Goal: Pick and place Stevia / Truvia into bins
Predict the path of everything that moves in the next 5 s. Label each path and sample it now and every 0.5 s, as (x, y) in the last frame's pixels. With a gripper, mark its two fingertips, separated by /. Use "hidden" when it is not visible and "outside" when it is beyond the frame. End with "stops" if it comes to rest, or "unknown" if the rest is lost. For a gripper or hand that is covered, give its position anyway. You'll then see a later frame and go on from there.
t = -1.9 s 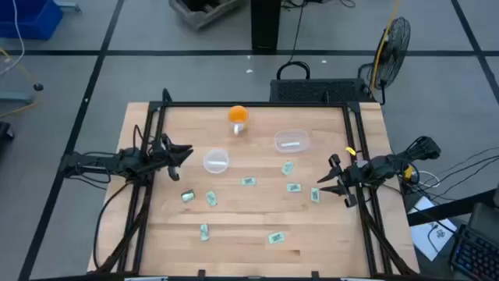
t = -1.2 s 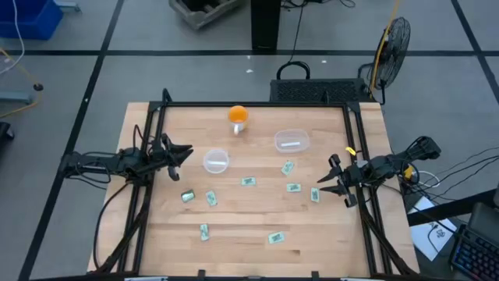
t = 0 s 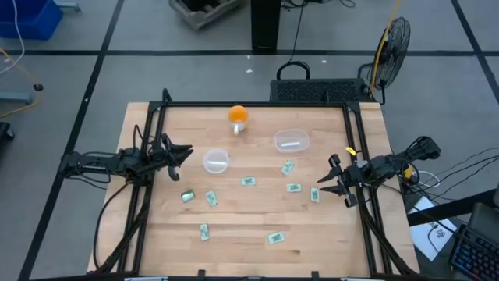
robot's left gripper: (193, 147)/(194, 151) (193, 147)/(194, 151) (193, 147)/(194, 151) (192, 146)/(193, 150) (190, 145)/(191, 149) (212, 157)/(212, 161) (222, 153)/(223, 158) stops
robot's right gripper: (319, 190)/(317, 184) (319, 190)/(317, 184) (320, 190)/(318, 184) (320, 190)/(317, 184) (320, 190)/(317, 184) (322, 188)/(320, 182) (319, 190)/(317, 185) (318, 191)/(316, 185) (306, 202)/(305, 197) (313, 207)/(312, 202) (313, 201)/(313, 195)

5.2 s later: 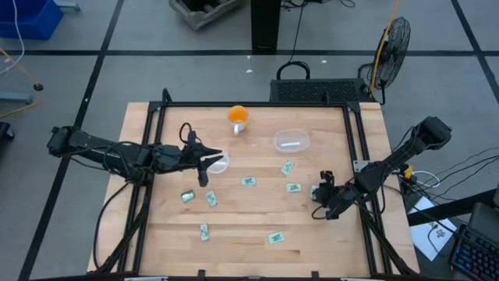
green sweetener packet: (314, 193) (309, 177) (305, 162) (301, 150) (300, 143) (298, 137) (297, 138) (296, 139) (294, 141) (292, 143) (291, 144)
robot's right gripper: (313, 200)/(312, 194) (313, 199)/(313, 194) (302, 191)/(302, 191) (303, 138)/(303, 138) (296, 137)/(296, 137) (299, 138)/(299, 138) (301, 140)/(301, 139) (300, 141)/(302, 138) (288, 143)/(289, 140) (293, 185)/(292, 182) (296, 188)/(296, 184)

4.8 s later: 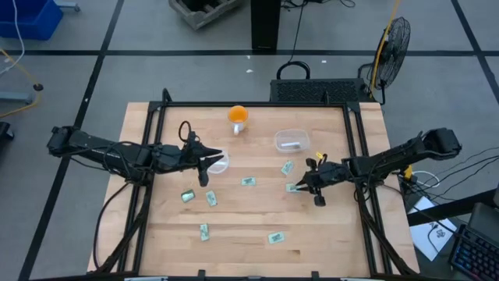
robot's left gripper: (222, 151)/(224, 155) (222, 153)/(223, 157) (216, 174)/(217, 178) (189, 182)/(191, 185) (184, 190)/(186, 193) (187, 195)/(190, 198) (187, 188)/(193, 198) (183, 189)/(189, 198) (185, 190)/(191, 199) (188, 193)/(190, 196) (198, 190)/(198, 191)

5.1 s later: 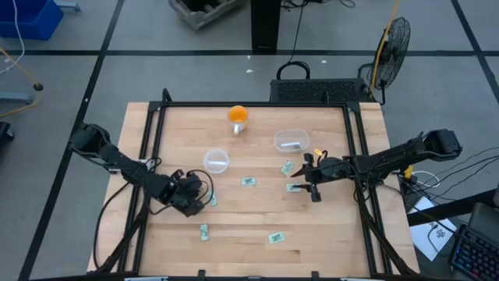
robot's left gripper: (199, 190)/(199, 190) (223, 175)/(224, 176) (220, 153)/(222, 155) (223, 156)/(224, 157) (235, 164)/(237, 169) (229, 201)/(229, 208) (212, 193)/(214, 200) (209, 187)/(212, 194) stops

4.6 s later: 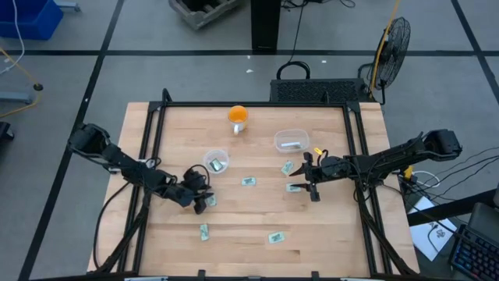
green sweetener packet: (211, 198) (212, 199) (212, 199) (212, 199) (213, 198) (215, 191) (216, 170) (216, 159) (216, 158) hidden (216, 158)
robot's left gripper: (211, 188)/(213, 195) (210, 188)/(212, 194) (212, 191)/(215, 197) (211, 192)/(213, 197) (212, 193)/(212, 193) (219, 190)/(219, 190) (221, 163)/(221, 163) (218, 156)/(218, 157) (220, 159)/(220, 159) (218, 155)/(221, 159) (232, 172)/(233, 176)

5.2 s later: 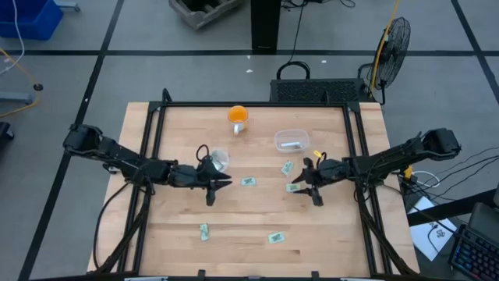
green sweetener packet: (293, 187) (292, 187) (287, 187) (286, 187) (283, 176) (289, 152) (292, 142) (288, 143) stops
robot's left gripper: (232, 178)/(232, 182) (231, 177)/(232, 182) (231, 172)/(232, 176) (232, 164)/(233, 169) stops
robot's right gripper: (294, 191)/(292, 183) (294, 190)/(294, 181) (291, 191)/(291, 182) (290, 190)/(290, 186) (285, 177)/(285, 175) (291, 142)/(293, 140) (293, 146)/(296, 140) (286, 170)/(285, 163) (289, 181)/(288, 173) (286, 173)/(287, 165) (285, 173)/(286, 167)

